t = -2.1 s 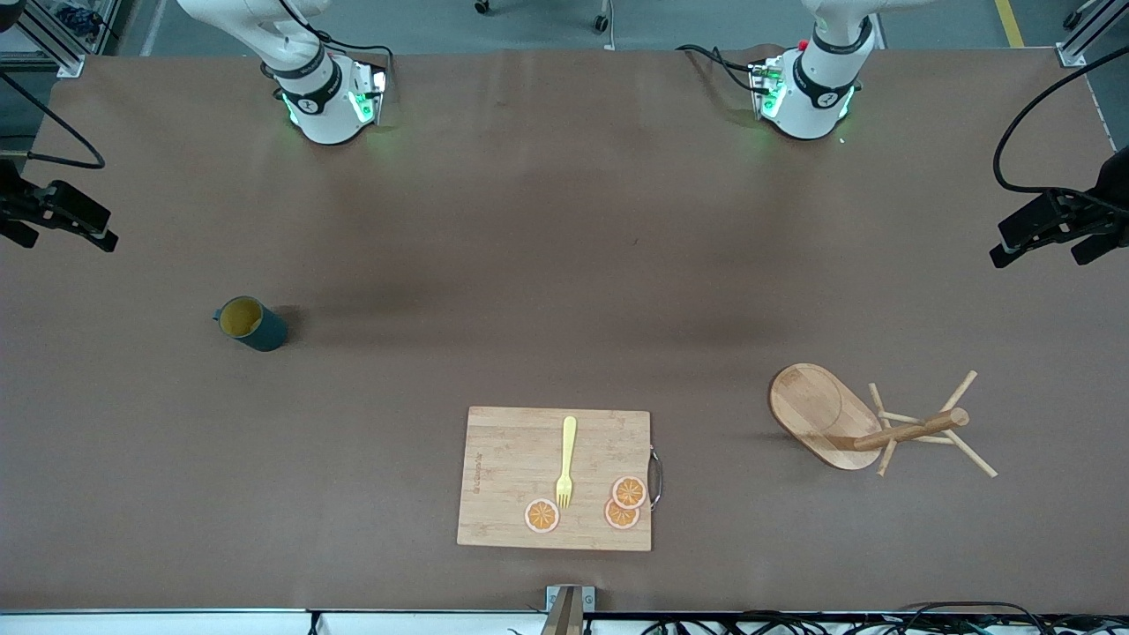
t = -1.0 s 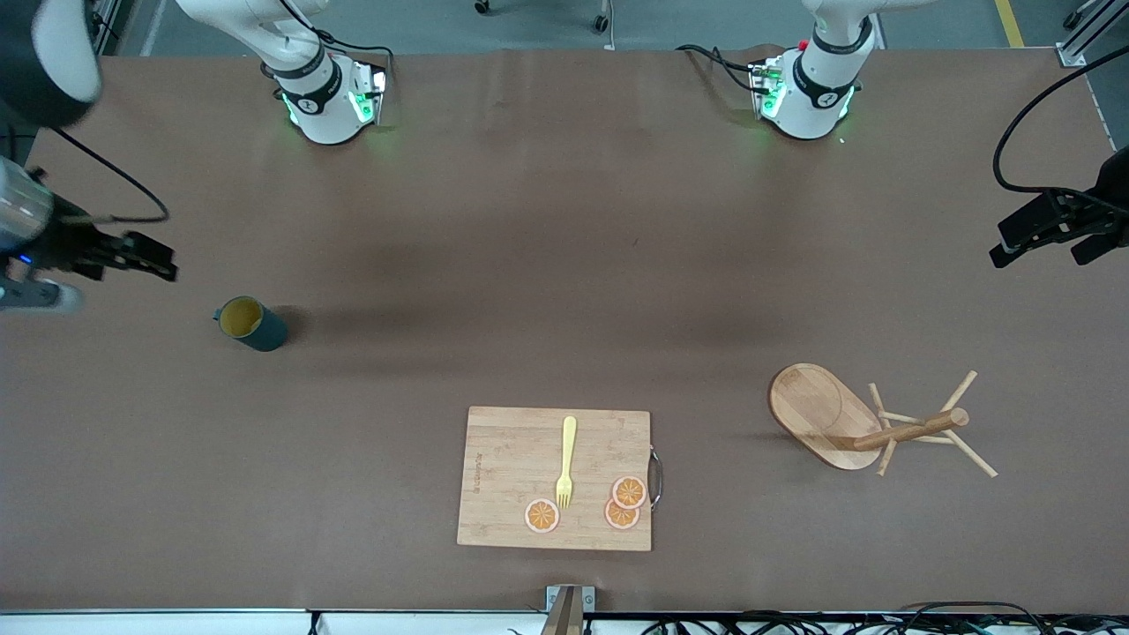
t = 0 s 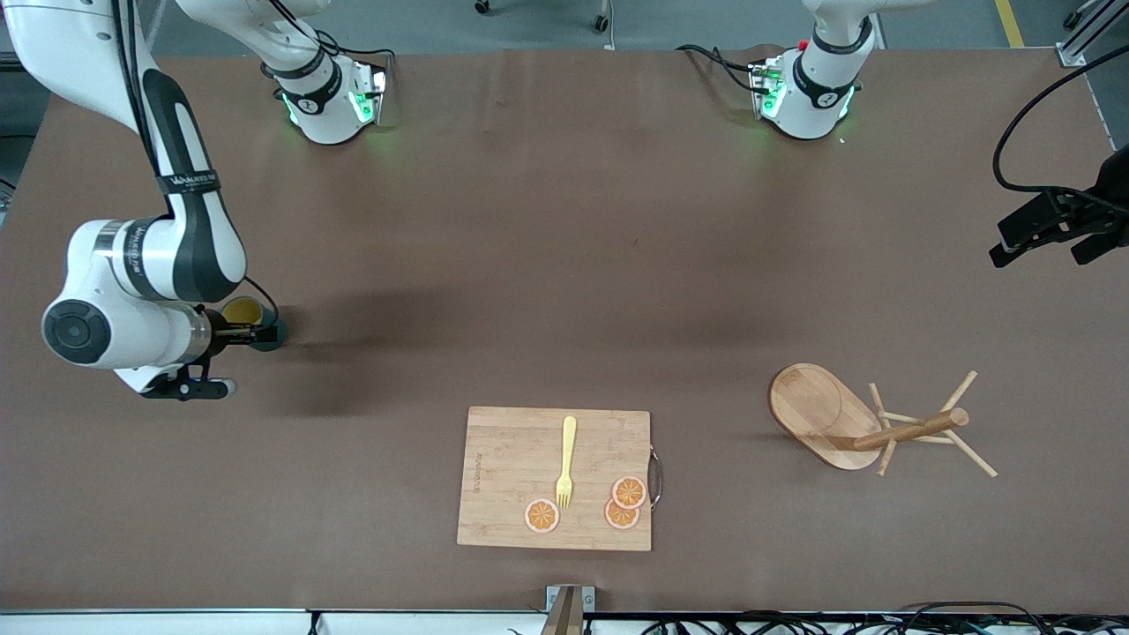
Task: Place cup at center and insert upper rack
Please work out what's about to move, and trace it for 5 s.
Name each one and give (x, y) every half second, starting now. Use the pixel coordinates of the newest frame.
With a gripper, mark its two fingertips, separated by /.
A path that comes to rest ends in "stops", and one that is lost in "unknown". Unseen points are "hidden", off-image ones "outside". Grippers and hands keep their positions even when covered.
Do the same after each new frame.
dark teal mug: (252, 325) (257, 326) (259, 328) (323, 322) (401, 314) hidden hidden hidden (610, 284) stops
robot's left gripper: (997, 261)/(1072, 258) (997, 261)/(1072, 258) (997, 261)/(1072, 258) (997, 261)/(1072, 258) (997, 261)/(1072, 258) (996, 261)/(1072, 258) (997, 261)/(1072, 258) (997, 261)/(1072, 258) (997, 261)/(1072, 258) (998, 258)/(1074, 256) (975, 252)/(1052, 253)
robot's right gripper: (218, 332)/(269, 333) (235, 322)/(283, 323) (255, 314)/(286, 314) (277, 314)/(280, 314) (385, 301)/(388, 301) (527, 263)/(529, 262) (585, 263)/(588, 263) (617, 257)/(620, 256) (621, 263)/(625, 263) (605, 273)/(644, 271) (536, 294)/(591, 302)

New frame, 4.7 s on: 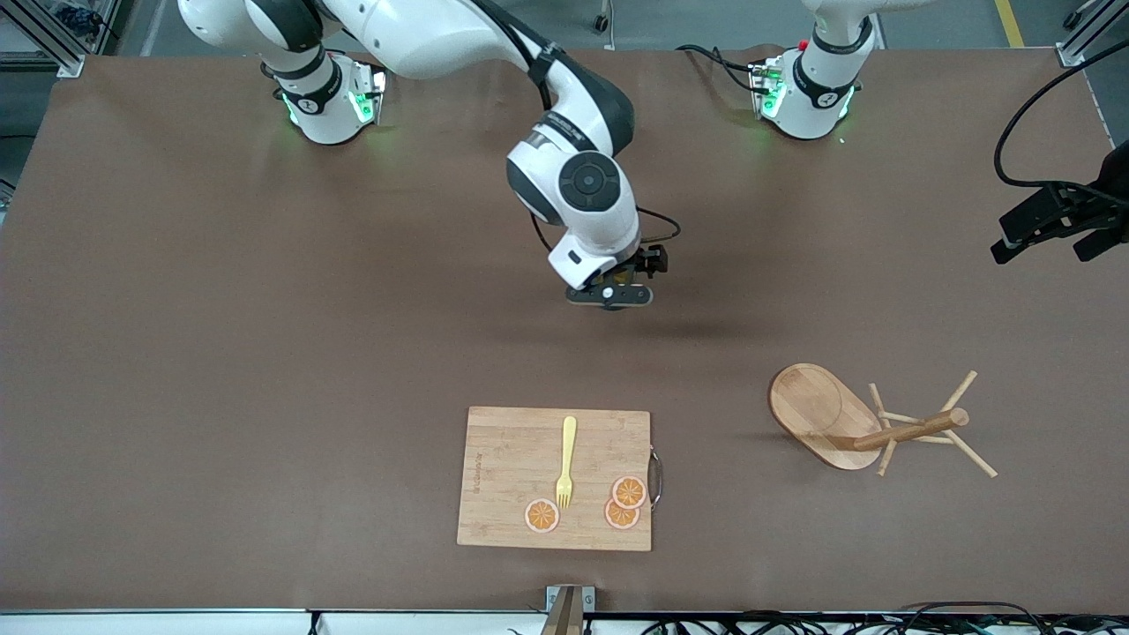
robot's left gripper: (998, 257)/(1075, 254) (928, 232)/(1006, 238) (751, 179)/(826, 182) (610, 152)/(677, 149) (537, 160)/(591, 147) (526, 179)/(572, 165) (535, 194)/(578, 186) (551, 216)/(593, 209) (553, 233)/(595, 226) (553, 244)/(593, 240) (550, 254)/(588, 251)
robot's right gripper: (598, 271)/(648, 272) (408, 330)/(467, 342) (203, 353)/(261, 370) (9, 301)/(79, 304) outside/(73, 292) (10, 282)/(85, 282) (47, 245)/(117, 249) (45, 260)/(115, 261) stops

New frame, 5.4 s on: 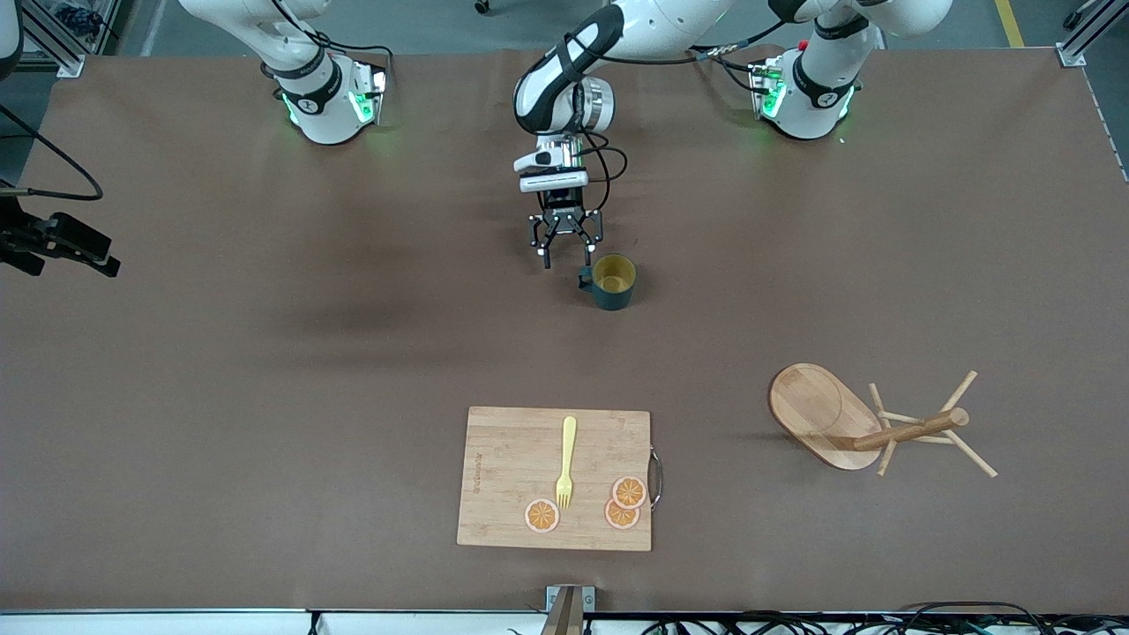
dark teal mug: (610, 282) (610, 284) (610, 285) (606, 286) (594, 288) (591, 288) (626, 294) (660, 301) (721, 324) (780, 343) (821, 373)
robot's left gripper: (550, 267)/(587, 264) (548, 278)/(586, 276) (552, 287)/(589, 285) (555, 296)/(579, 295) (565, 297)/(570, 297) (558, 298)/(561, 298) (551, 292)/(554, 292) (597, 310)/(600, 309) (680, 344)/(682, 342) (763, 378)/(763, 375) (823, 430)/(821, 426)

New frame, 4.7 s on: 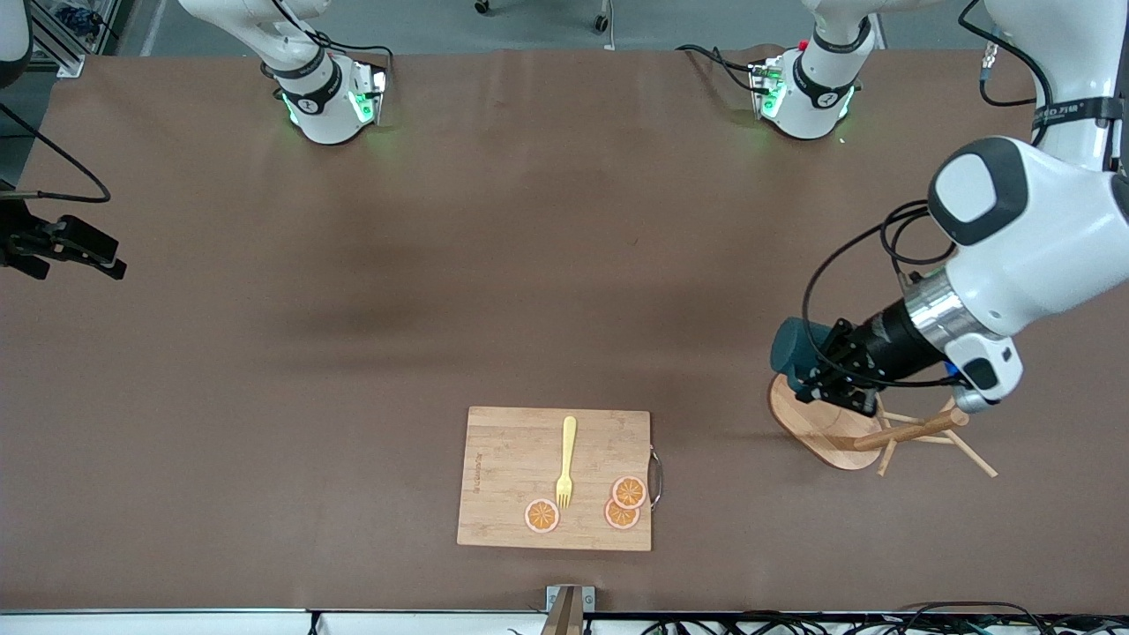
dark teal mug: (808, 351) (832, 393) (856, 405) (865, 412) (872, 416) stops
robot's left gripper: (801, 398)/(800, 395) (841, 446)/(839, 443) (868, 455)/(867, 451) (874, 459)/(872, 456) (890, 466)/(887, 460) (906, 470)/(901, 461) (961, 496)/(923, 445) (1000, 454)/(973, 397) (1001, 379)/(1020, 341) (1014, 331)/(1072, 316) (1001, 257)/(1072, 255)

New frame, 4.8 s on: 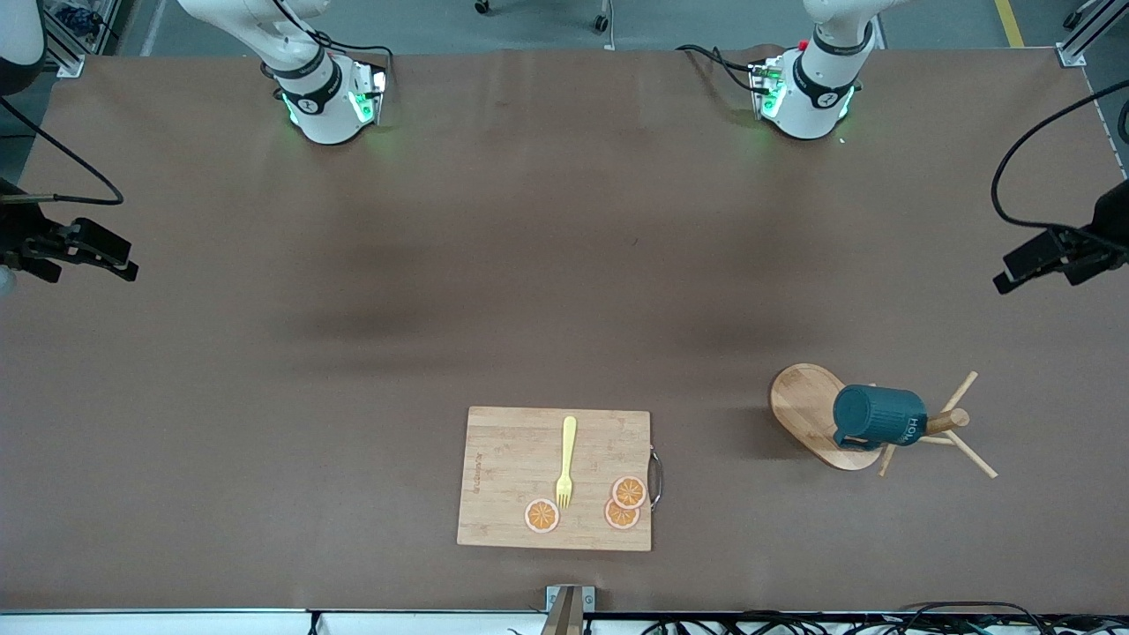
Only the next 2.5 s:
robot's left gripper: (1001, 289)/(1066, 280) (1011, 226)/(1086, 229) (1012, 232)/(1088, 236) stops

